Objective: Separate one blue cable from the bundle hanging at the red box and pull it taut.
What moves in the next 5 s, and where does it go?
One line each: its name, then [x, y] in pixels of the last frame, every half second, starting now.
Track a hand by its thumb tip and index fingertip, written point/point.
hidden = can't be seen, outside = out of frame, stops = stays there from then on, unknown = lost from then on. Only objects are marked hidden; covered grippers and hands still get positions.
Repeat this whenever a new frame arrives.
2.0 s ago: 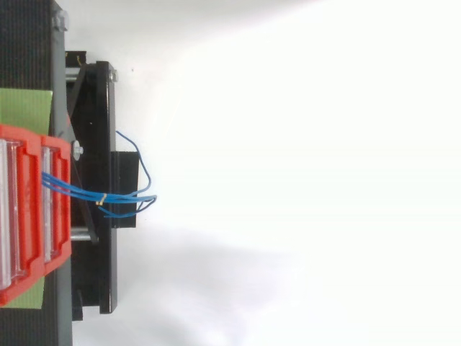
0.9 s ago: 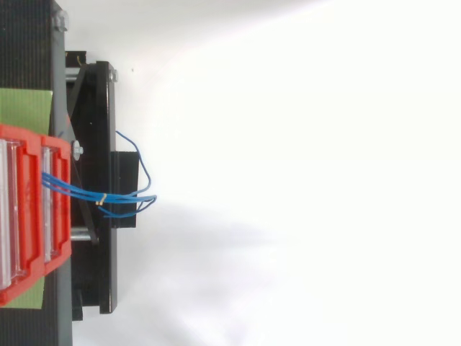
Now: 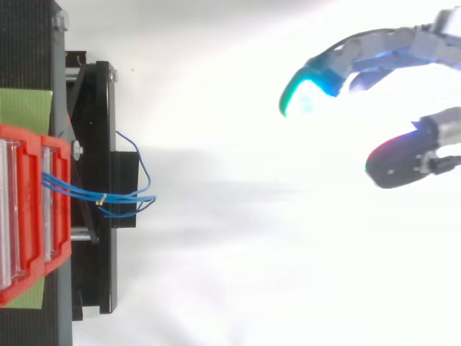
blue cable with yellow tag: [114, 197] [114, 197] [114, 197] [114, 197] [114, 198] [115, 202] [114, 199] [115, 197] [115, 195] [117, 197] [121, 205]
long curved blue cable: [120, 195] [120, 195] [120, 195] [120, 195] [120, 196] [122, 201] [118, 198] [119, 197] [120, 196] [122, 197] [127, 205]
robot hand: [366, 166]/[294, 118] [313, 165]/[243, 112] [192, 165]/[149, 128] [161, 188]/[125, 156] [156, 218]/[117, 191] [146, 232]/[101, 212] [138, 230]/[95, 212] [138, 227]/[100, 212] [137, 223]/[105, 213] [138, 224]/[112, 216] [134, 234]/[118, 226]

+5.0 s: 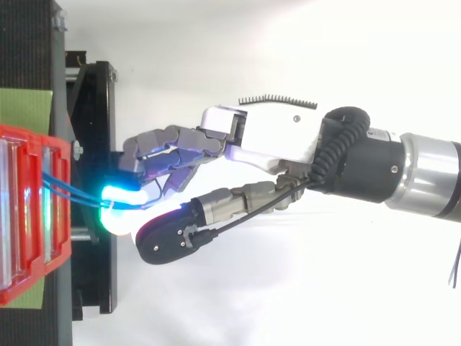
blue cable with yellow tag: [121, 205] [128, 203] [135, 201] [139, 185] [142, 169] [146, 150] [158, 125] [163, 128] [166, 130] [167, 134] [169, 134]
long curved blue cable: [127, 205] [133, 203] [140, 202] [141, 199] [143, 197] [146, 172] [156, 154] [162, 163] [166, 169] [169, 169] [171, 173]
kinked blue cable: [119, 207] [124, 206] [130, 205] [133, 202] [135, 203] [137, 174] [144, 158] [146, 176] [148, 187] [149, 189] [151, 190]
robot hand: [134, 234]/[118, 226] [139, 234]/[130, 229] [143, 234]/[142, 232] [137, 211]/[143, 231] [144, 206]/[148, 216] [146, 180]/[148, 188] [157, 152]/[158, 158] [169, 173]/[167, 158] [176, 185]/[173, 160] [178, 183]/[176, 162] [178, 176]/[180, 163]

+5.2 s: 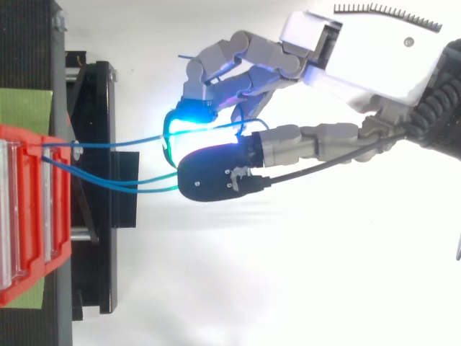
blue cable with yellow tag: [169, 134] [175, 130] [182, 108] [177, 92] [173, 100] [175, 112] [177, 119] [181, 115] [190, 108] [193, 100] [193, 91]
long curved blue cable: [172, 174] [166, 182] [150, 192] [145, 199] [138, 194] stops
kinked blue cable: [151, 191] [141, 190] [122, 197] [113, 201] [112, 196] stops
robot hand: [178, 173]/[181, 164] [200, 195]/[191, 161] [203, 143]/[203, 137] [197, 128]/[193, 118] [194, 132]/[191, 121] [197, 136]/[194, 126] [195, 138]/[194, 129] [198, 137]/[198, 131] [209, 128]/[209, 127] [205, 110]/[205, 115] [204, 97]/[206, 105]

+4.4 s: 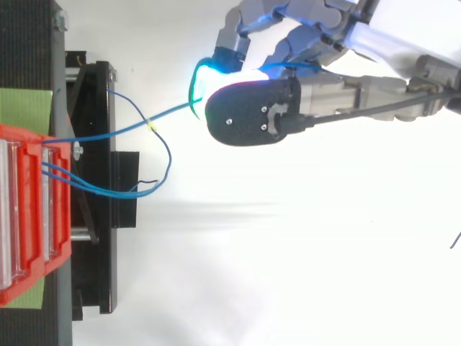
blue cable with yellow tag: [193, 102] [193, 93] [194, 83] [195, 75] [198, 71] [202, 67] [201, 86] [200, 92] [199, 96] [198, 99] [197, 100]
robot hand: [205, 112]/[205, 118] [204, 100]/[206, 107] [203, 87]/[206, 97] [203, 73]/[207, 86] [206, 57]/[209, 75] [210, 40]/[212, 64] [205, 67]/[209, 79] [204, 85]/[207, 92] [202, 95]/[208, 98] [203, 102]/[207, 101] [206, 113]/[207, 103]

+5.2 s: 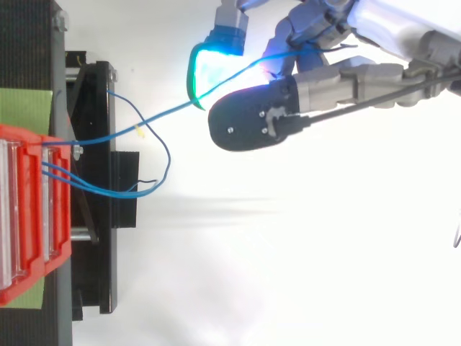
blue cable with yellow tag: [197, 99] [198, 99] [198, 100] [197, 108] [197, 116] [194, 127] [190, 140] [187, 149] stops
robot hand: [207, 118]/[207, 103] [205, 101]/[207, 103] [204, 90]/[208, 104] [207, 99]/[212, 109] [211, 107]/[217, 114] [216, 116]/[220, 124] [222, 126]/[224, 136] [224, 134]/[226, 143] [225, 138]/[226, 144] stops

